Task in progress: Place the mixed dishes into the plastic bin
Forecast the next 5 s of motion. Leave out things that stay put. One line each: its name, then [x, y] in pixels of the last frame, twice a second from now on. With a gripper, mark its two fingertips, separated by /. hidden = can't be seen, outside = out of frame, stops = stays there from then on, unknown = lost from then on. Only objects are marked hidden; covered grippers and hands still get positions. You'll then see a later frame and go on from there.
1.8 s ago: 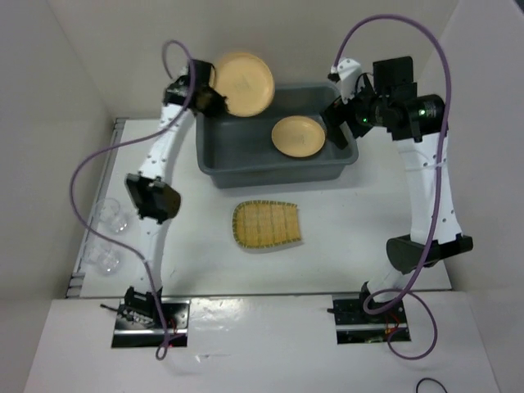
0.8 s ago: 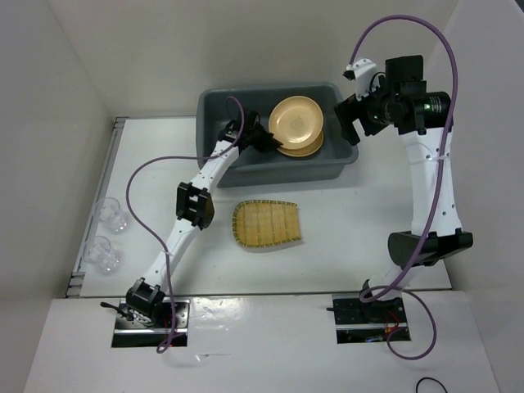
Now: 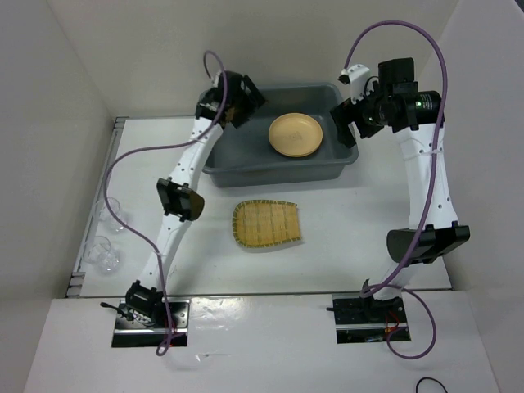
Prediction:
woven bamboo tray: [266, 223] [266, 223] [266, 223] [266, 223] [266, 223] [271, 217] [270, 230] [258, 200] [271, 150] [295, 132] [303, 133]
robot's left gripper: [248, 118]/[266, 101] [192, 106]/[220, 93] [135, 209]/[162, 190] [138, 254]/[161, 234] [142, 261]/[164, 241] [143, 262]/[166, 241] [144, 262]/[167, 241] [145, 259]/[169, 238] [149, 246]/[172, 227] [147, 246]/[170, 226] [146, 253]/[168, 232]
robot's right gripper: [339, 139]/[364, 122] [306, 188]/[321, 168] [277, 241]/[282, 214] [263, 264]/[261, 236] [259, 253]/[263, 228] [255, 232]/[255, 232] [253, 254]/[253, 253] [243, 228]/[243, 227] [266, 144]/[267, 142] [281, 147]/[281, 146] [290, 143]/[291, 142]

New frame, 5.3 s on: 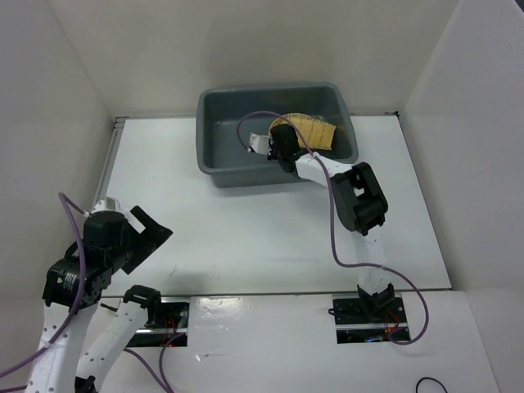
robot's left gripper: [147, 252]/[170, 231] [154, 244]/[177, 223] [162, 213]/[187, 195] [123, 179]/[147, 158] [114, 207]/[134, 185] [113, 215]/[133, 196] [110, 217]/[130, 199] [108, 207]/[129, 189] [110, 189]/[130, 171] [112, 193]/[132, 176] [107, 185]/[127, 168]
robot's right gripper: [290, 143]/[290, 142] [287, 143]/[289, 136] [270, 92]/[290, 69] [364, 103]/[388, 95] [355, 137]/[372, 132] [353, 173]/[369, 168] [353, 181]/[368, 176] [352, 183]/[368, 178] [352, 187]/[367, 183] [350, 198]/[365, 194] [349, 206]/[365, 203]

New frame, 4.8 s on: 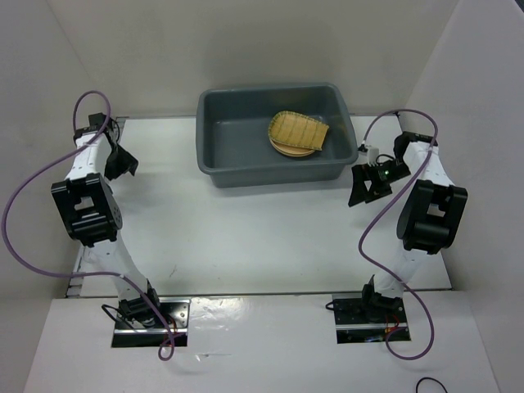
clear plastic cup: hidden hidden hidden [111, 206] [112, 173] [178, 122] [222, 147] [230, 153] hidden hidden hidden
robot's left gripper: [110, 192]/[130, 175] [105, 186]/[125, 168] [106, 200]/[126, 183] [111, 203]/[128, 190] [120, 177]/[120, 177] [183, 87]/[183, 87] [232, 150]/[232, 150] [241, 164]/[241, 164] [231, 165]/[247, 164] [118, 154]/[147, 137] [102, 239]/[121, 219]
robot's right gripper: [349, 205]/[365, 202] [349, 209]/[364, 206] [348, 214]/[363, 212] [346, 220]/[362, 219] [345, 219]/[362, 220] [345, 219]/[362, 219] [345, 219]/[361, 219] [345, 219]/[361, 219] [344, 221]/[360, 221] [343, 224]/[358, 225] [341, 225]/[356, 226]

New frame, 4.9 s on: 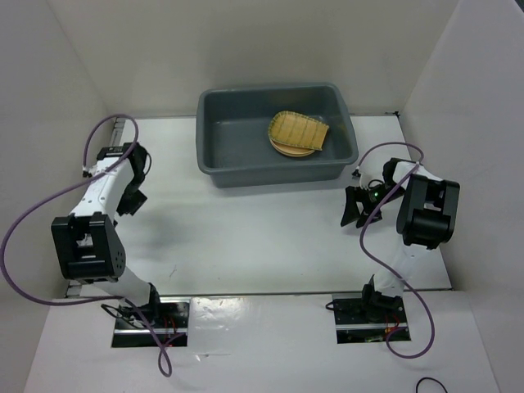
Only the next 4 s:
clear plastic cup: hidden hidden hidden [106, 211] [176, 101] [235, 129] [232, 139] stops
robot's left gripper: [107, 232]/[128, 215] [96, 248]/[112, 227] [102, 249]/[120, 231] [113, 213]/[113, 213] [182, 83]/[182, 83] [245, 125]/[245, 125] [236, 135]/[242, 134] [218, 98]/[245, 87] [167, 181]/[198, 166]
robot's right gripper: [342, 225]/[356, 226] [341, 225]/[356, 226] [341, 225]/[356, 227] [341, 225]/[356, 227] [341, 225]/[355, 226] [342, 223]/[356, 223] [341, 224]/[355, 225] [343, 220]/[359, 219] [372, 187]/[389, 187]

